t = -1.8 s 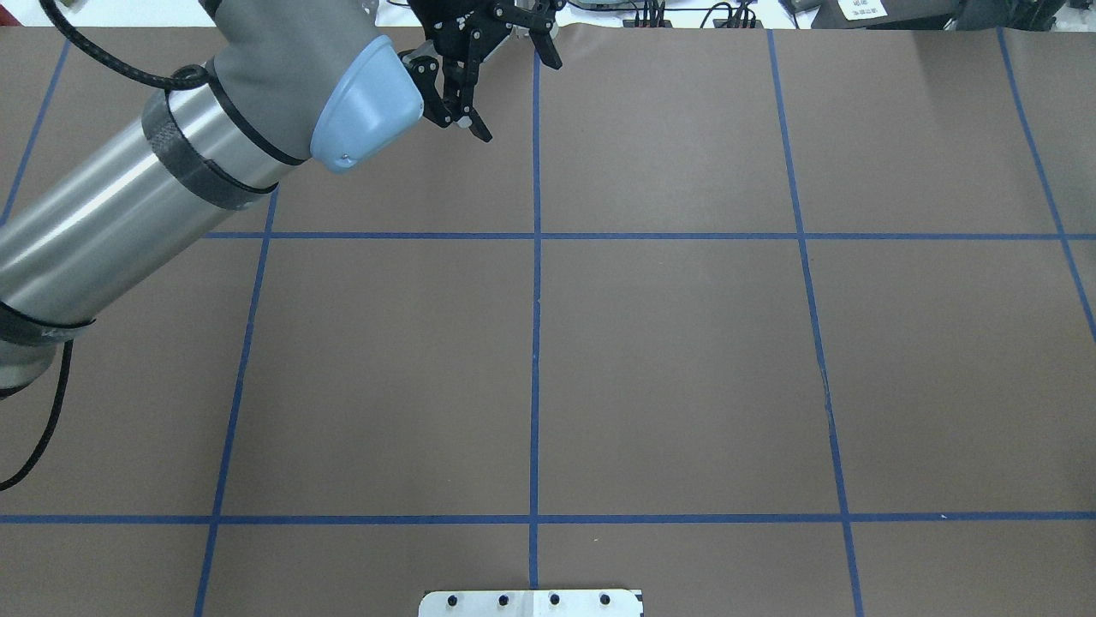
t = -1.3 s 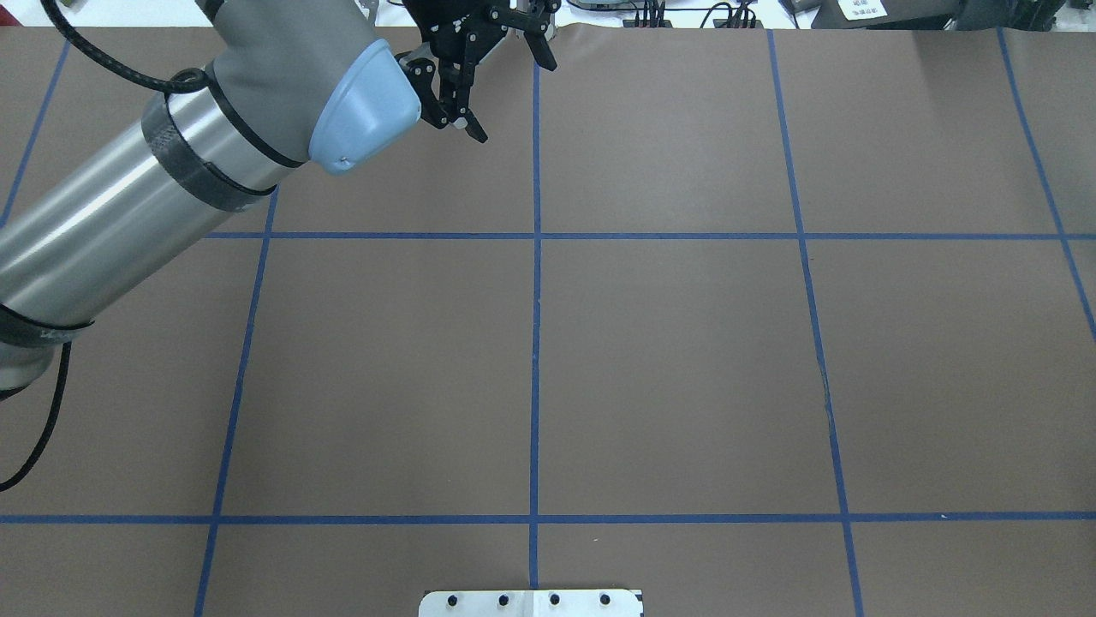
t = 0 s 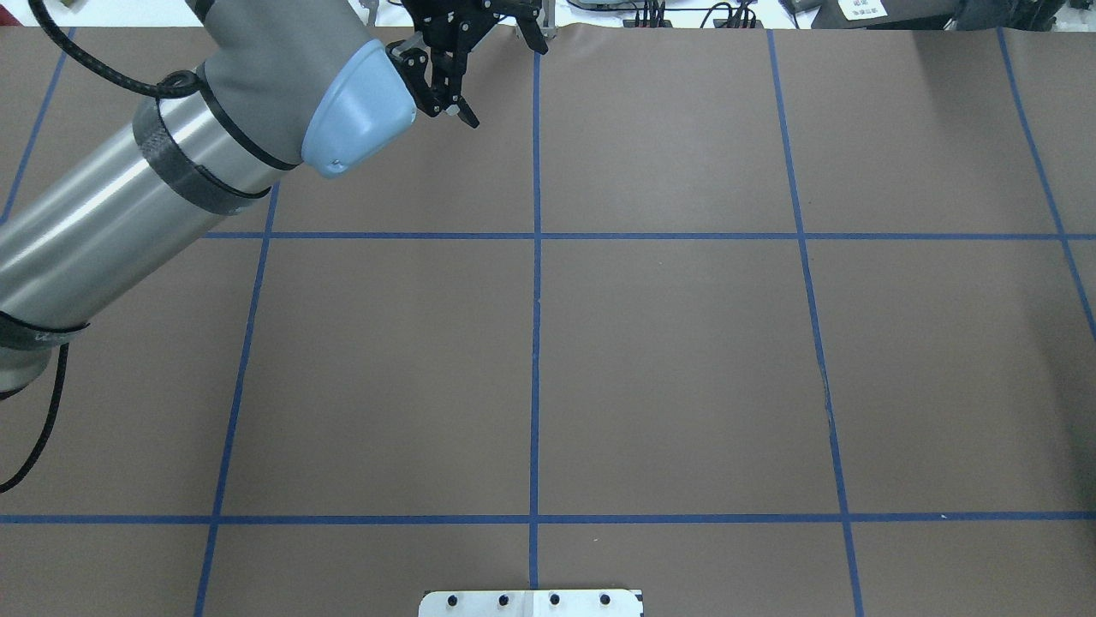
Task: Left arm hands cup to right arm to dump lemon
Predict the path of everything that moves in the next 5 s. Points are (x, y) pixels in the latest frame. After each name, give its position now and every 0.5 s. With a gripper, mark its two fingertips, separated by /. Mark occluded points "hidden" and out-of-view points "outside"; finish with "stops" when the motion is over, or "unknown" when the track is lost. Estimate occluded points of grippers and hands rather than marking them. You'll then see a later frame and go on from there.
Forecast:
white mug: hidden (1089, 86) (975, 92) (848, 106) (748, 155) (688, 192) (649, 193) (638, 189) (634, 186) stops
robot's left gripper: (476, 120)/(538, 54) (477, 107)/(541, 38) (489, 92)/(554, 20) (504, 105)/(571, 34) (524, 135)/(592, 66) (533, 152)/(603, 85) (533, 163)/(605, 101) (531, 175)/(598, 121) (553, 206)/(617, 158) (562, 218)/(621, 175) (569, 221)/(621, 183)
robot's right gripper: outside (1090, 97)/outside (939, 117)/(985, 88) (813, 151)/(860, 119) (710, 206)/(755, 169) (668, 247)/(711, 204) (623, 244)/(667, 195) (614, 242)/(659, 191) (610, 239)/(655, 189) (606, 237)/(650, 187) (601, 235)/(646, 185)

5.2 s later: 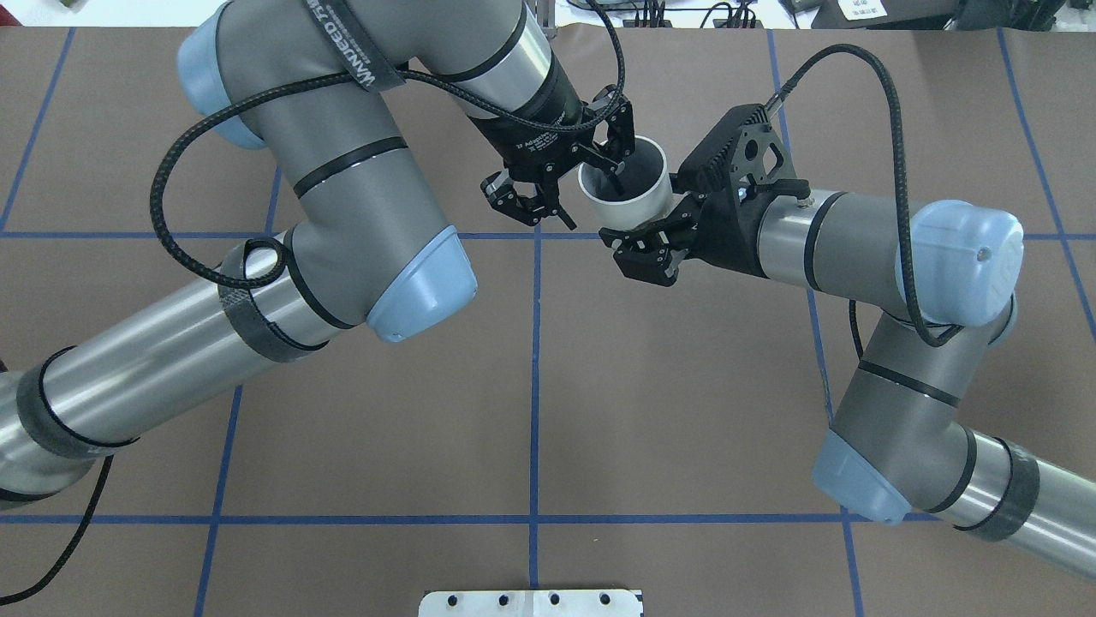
white mug: (625, 182) (625, 182) (625, 182) (625, 182) (627, 182) (629, 181) (629, 177) (621, 159) (601, 126) (545, 92) (452, 73)
robot's left gripper: (573, 220)/(619, 186) (578, 217)/(614, 191) (583, 214)/(612, 194) (587, 211)/(606, 197) (594, 206)/(601, 201) (595, 204)/(599, 201) (595, 203)/(599, 200) (587, 185)/(591, 182) (561, 141)/(565, 138) (511, 105)/(515, 102) (409, 84)/(413, 81)
robot's right gripper: (601, 234)/(646, 184) (601, 234)/(646, 184) (600, 235)/(646, 184) (601, 234)/(646, 184) (601, 234)/(646, 184) (601, 238)/(651, 183) (603, 238)/(653, 184) (607, 238)/(657, 185) (609, 240)/(659, 186) (648, 201)/(703, 153) (757, 136)/(818, 99)

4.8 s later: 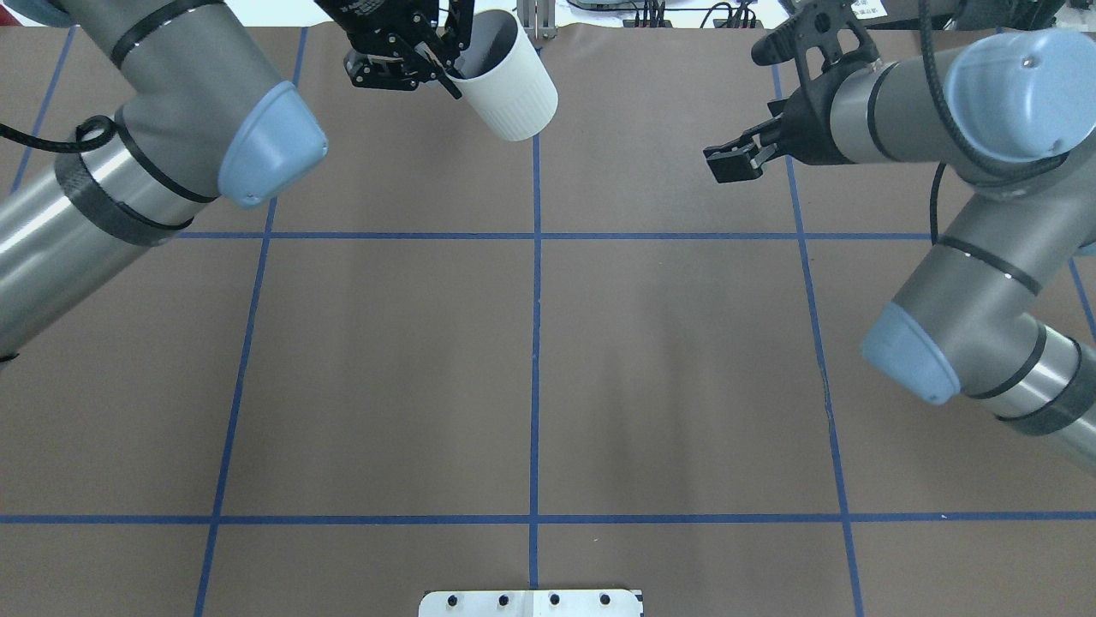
white mug: (504, 75) (388, 71) (263, 141) (167, 211) (116, 264) (98, 297) (96, 319) (93, 324) (91, 326) (88, 331) (86, 334)
robot's left gripper: (460, 91)/(464, 88) (345, 81)/(349, 79) (220, 132)/(225, 132) (129, 212)/(134, 212) (85, 260)/(89, 260) (76, 295)/(80, 295) (73, 317)/(77, 317) (70, 322)/(73, 322) (65, 319)/(84, 320) (29, 303)/(94, 306) outside/(21, 262)
robot's right gripper: (703, 160)/(761, 118) (817, 120)/(882, 91) (902, 118)/(969, 99) (966, 141)/(1030, 121) (1053, 174)/outside (1094, 186)/outside outside outside outside outside outside

